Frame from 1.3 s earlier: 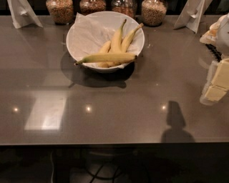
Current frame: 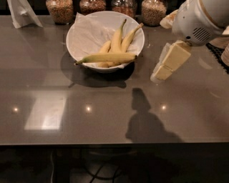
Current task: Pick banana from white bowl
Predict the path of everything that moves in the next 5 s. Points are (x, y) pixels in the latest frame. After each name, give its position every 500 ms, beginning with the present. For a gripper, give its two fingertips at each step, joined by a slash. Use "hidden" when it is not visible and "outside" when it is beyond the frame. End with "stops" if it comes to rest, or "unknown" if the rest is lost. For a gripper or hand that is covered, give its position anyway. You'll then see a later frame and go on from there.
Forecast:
robot gripper: (156, 81)/(161, 24) (141, 76)/(147, 21) (131, 72)/(134, 18) (122, 67)/(123, 19) (114, 63)/(113, 26) (112, 58)/(111, 39) (111, 60)/(109, 44) (110, 62)/(108, 47) (108, 65)/(107, 49) (107, 66)/(106, 52) (107, 65)/(106, 55)

